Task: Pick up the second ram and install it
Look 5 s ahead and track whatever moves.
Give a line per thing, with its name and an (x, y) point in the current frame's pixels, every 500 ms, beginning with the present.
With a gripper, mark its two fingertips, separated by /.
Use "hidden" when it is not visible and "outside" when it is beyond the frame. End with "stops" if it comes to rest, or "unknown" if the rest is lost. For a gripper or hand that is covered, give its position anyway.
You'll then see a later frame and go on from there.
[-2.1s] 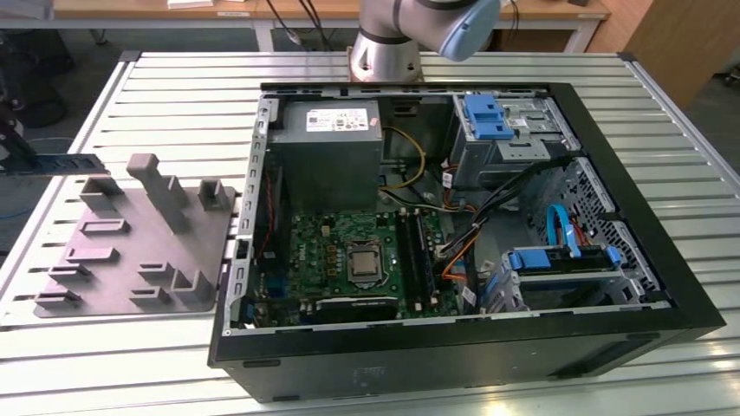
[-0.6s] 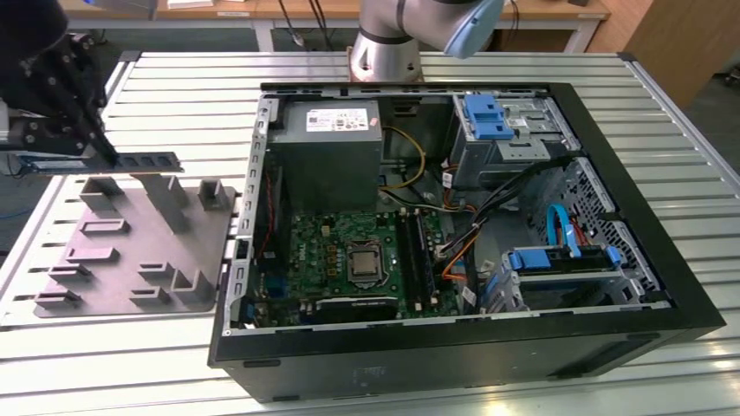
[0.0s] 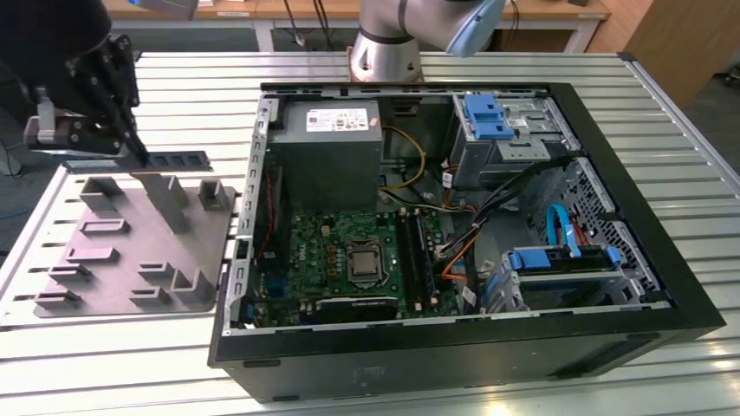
blue RAM stick: (135, 162) (160, 161) (184, 160) (207, 159) (232, 159) (258, 159) (283, 158) (307, 157) (327, 157) (346, 157) (364, 156)
gripper: (134, 171)/(133, 174) (159, 170)/(158, 173) (184, 169)/(183, 172) (209, 167)/(208, 171) (233, 166)/(233, 170) (258, 165)/(257, 168) (282, 164)/(281, 167) (305, 163)/(305, 166) (330, 162)/(330, 165) (349, 161)/(349, 164) (369, 161)/(369, 164)

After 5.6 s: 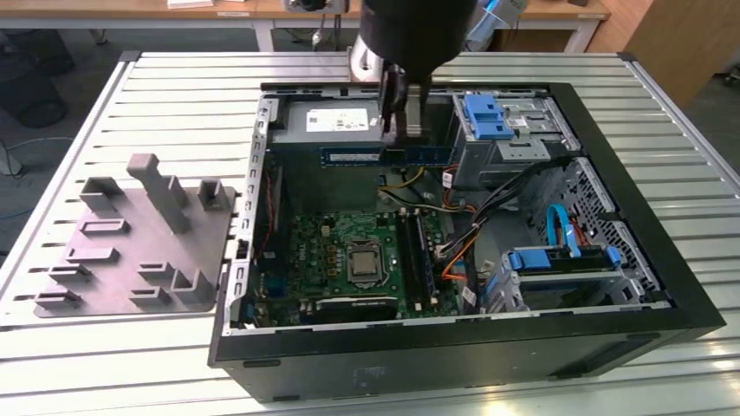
blue RAM stick: (386, 156) (389, 159) (392, 162) (395, 165) (398, 169) (399, 172) (399, 176) (399, 180) (398, 183) (398, 187) (398, 190)
gripper: (390, 160)/(391, 163) (402, 161)/(403, 164) (404, 161)/(405, 164) (404, 163)/(405, 166) (404, 170)/(404, 173) (403, 176)/(403, 178) (403, 180)/(403, 183) (402, 183)/(403, 186) (402, 187)/(402, 190) (401, 190)/(402, 193) (401, 194)/(401, 196)

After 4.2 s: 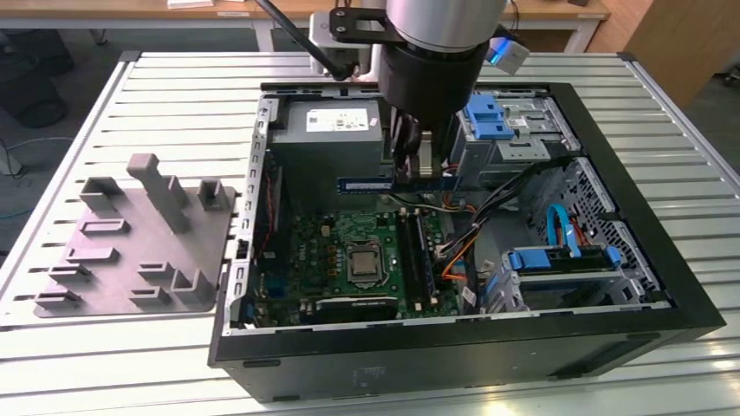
blue RAM stick: (398, 185) (398, 189) (398, 191) (397, 195) (397, 199) (397, 202) (397, 205) (396, 208) stops
gripper: (402, 188)/(402, 191) (401, 192)/(402, 194) (401, 195)/(401, 198) (400, 199)/(401, 201) (400, 202)/(400, 205) (400, 205)/(400, 208) (399, 208)/(400, 211) (399, 211)/(399, 214) stops

